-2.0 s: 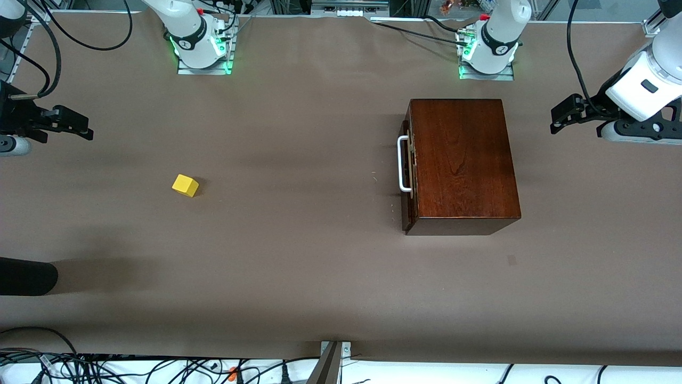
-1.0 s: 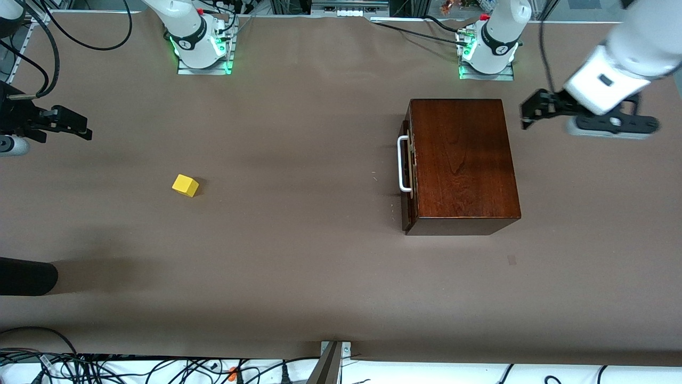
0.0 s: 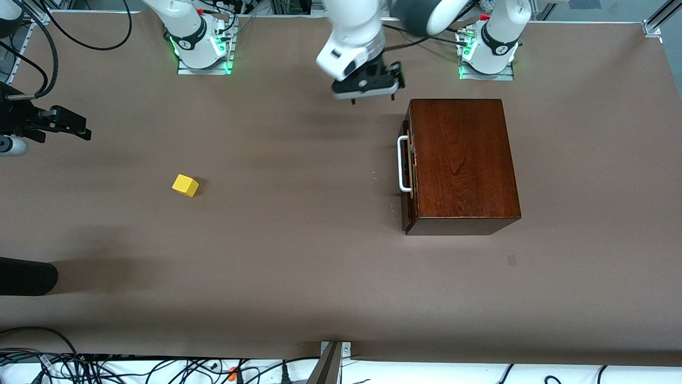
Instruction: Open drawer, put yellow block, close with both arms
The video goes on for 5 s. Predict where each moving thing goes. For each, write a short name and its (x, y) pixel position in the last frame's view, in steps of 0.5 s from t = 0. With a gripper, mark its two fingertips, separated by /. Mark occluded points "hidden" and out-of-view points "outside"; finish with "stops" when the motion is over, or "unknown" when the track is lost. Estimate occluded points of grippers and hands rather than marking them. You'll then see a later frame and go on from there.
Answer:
wooden drawer with white handle: (452, 165) (452, 165) (452, 165) (452, 165) (452, 165) (452, 165) (447, 165) (436, 165) (424, 165) (411, 165) (405, 165)
robot's left gripper: (356, 101)/(392, 97) (358, 132)/(390, 128) (371, 148)/(402, 147) (372, 154)/(402, 154) (371, 158)/(401, 158) (370, 160)/(400, 159) (366, 162)/(396, 162) (351, 160)/(381, 159) (342, 160)/(371, 159) (328, 160)/(356, 158) (323, 159)/(352, 157)

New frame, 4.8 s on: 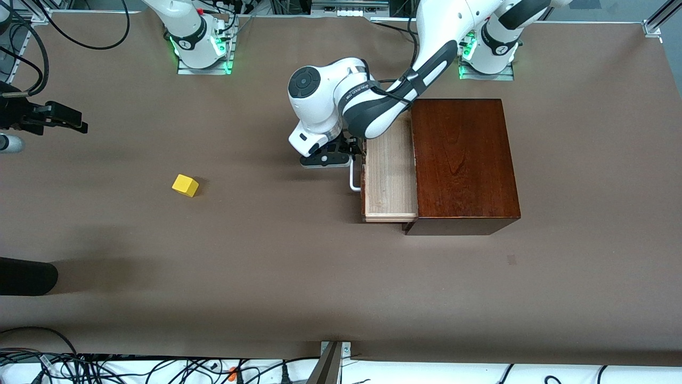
robot's left gripper: (323, 158)/(352, 157) (319, 159)/(348, 157) (308, 159)/(337, 157) (340, 143)/(377, 143) (448, 153)/(487, 150) (490, 159)/(529, 158) (550, 149)/(591, 153) (552, 142)/(595, 147) (558, 128)/(602, 132) stops
robot's right gripper: (44, 131)/(85, 129) (47, 130)/(87, 128) (50, 124)/(90, 122) (63, 127)/(100, 125) (76, 150)/(115, 151) (113, 172)/(146, 175) (140, 177)/(168, 183) (156, 183)/(181, 192) (171, 181)/(196, 190) (180, 184)/(195, 190) (174, 187)/(188, 192)

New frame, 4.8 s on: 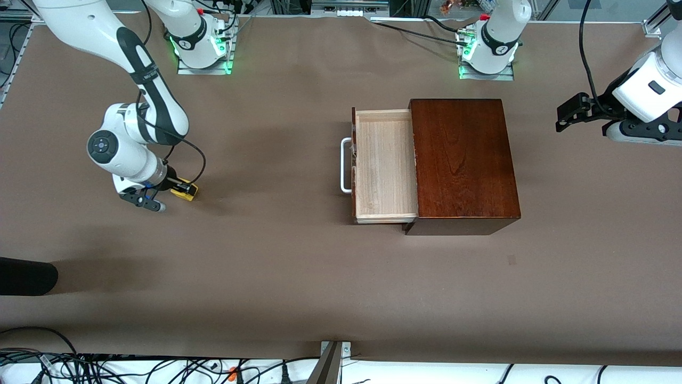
yellow block: (184, 190) (212, 178) (252, 162) (327, 142) (368, 138) (371, 145) stops
robot's left gripper: (559, 127)/(602, 131) (562, 122)/(605, 126) (565, 120)/(610, 123) (565, 120)/(610, 123) (565, 120)/(609, 123) (563, 122)/(607, 125) (564, 122)/(608, 126) (567, 122)/(612, 125) (558, 124)/(602, 128) (515, 120)/(558, 130) (434, 110)/(467, 135)
robot's right gripper: (177, 187)/(191, 193) (176, 178)/(191, 187) (244, 159)/(255, 174) (324, 138)/(331, 156) (370, 130)/(376, 147) (369, 136)/(374, 152) (368, 142)/(373, 158) (367, 135)/(374, 162) (305, 143)/(319, 172) (202, 164)/(229, 188) (121, 171)/(157, 182)

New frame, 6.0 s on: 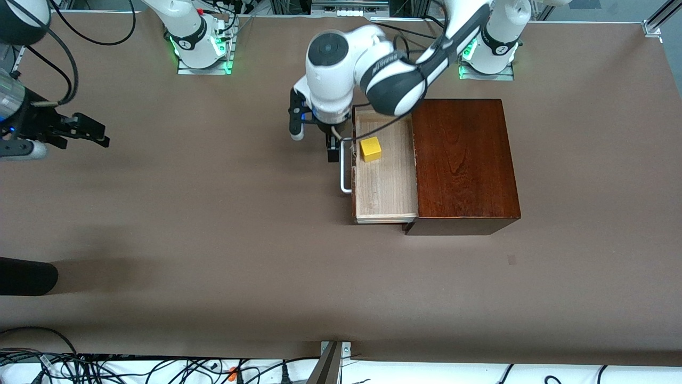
yellow block: (370, 148) (370, 148) (370, 148) (374, 148) (380, 149) (387, 149) (393, 149) (403, 148) hidden hidden hidden
wooden drawer with white handle: (396, 165) (396, 165) (397, 165) (400, 165) (407, 165) (414, 165) (420, 165) (433, 165) (447, 165) stops
robot's left gripper: (334, 130)/(334, 159) (340, 143)/(338, 171) (348, 145)/(349, 173) (353, 145)/(353, 173) (363, 146)/(365, 175) (365, 146)/(367, 175) (373, 144)/(374, 174) (385, 145)/(388, 174) (400, 147)/(404, 176) (405, 148)/(411, 177) (378, 145)/(395, 170)

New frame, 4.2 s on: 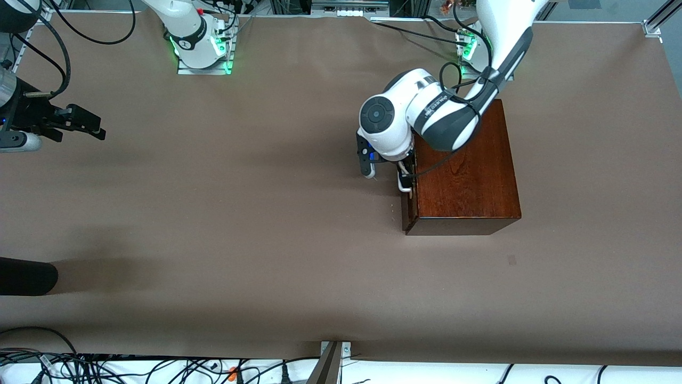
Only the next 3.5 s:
robot's left gripper: (405, 148)/(410, 177) (401, 149)/(409, 177) (363, 140)/(386, 160) (386, 133)/(426, 138) (475, 150)/(518, 140) (544, 151)/(585, 142) (559, 133)/(602, 134) (557, 133)/(600, 133)

